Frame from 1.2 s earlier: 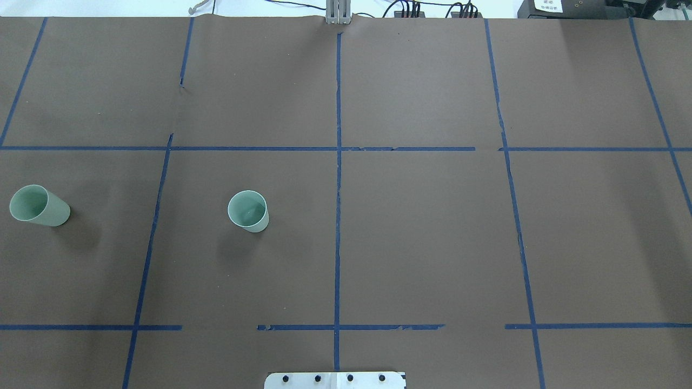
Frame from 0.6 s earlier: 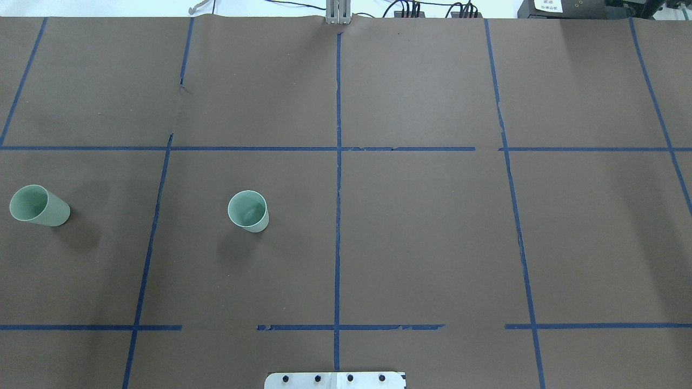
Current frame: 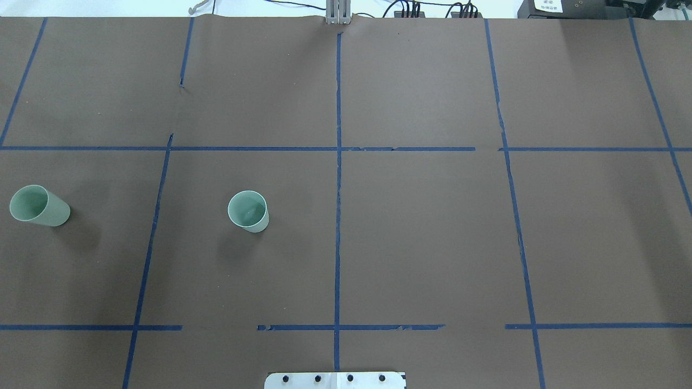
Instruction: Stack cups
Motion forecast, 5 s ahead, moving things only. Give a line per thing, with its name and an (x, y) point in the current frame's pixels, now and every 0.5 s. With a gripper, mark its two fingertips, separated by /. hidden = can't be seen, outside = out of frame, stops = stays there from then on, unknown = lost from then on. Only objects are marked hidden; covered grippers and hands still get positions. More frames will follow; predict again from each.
mint green cup: (40, 205) (40, 205) (40, 205) (41, 204) (52, 190) (95, 163) (179, 142) (220, 178) (236, 197) (242, 205) (247, 210)
robot's left gripper: outside outside/(3, 180) outside/(33, 191) (13, 200)/(29, 198) (27, 194)/(28, 194) (64, 154)/(65, 154) (151, 142)/(152, 141) (201, 182)/(202, 181) (216, 202)/(217, 201) (213, 211)/(230, 200) (192, 205)/(237, 180)

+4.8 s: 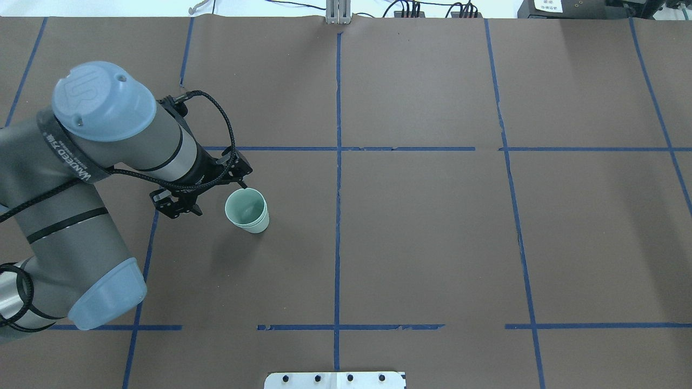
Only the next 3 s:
robot's left gripper: (203, 210)/(243, 186) (129, 182)/(178, 168) outside/(19, 174) outside outside stops

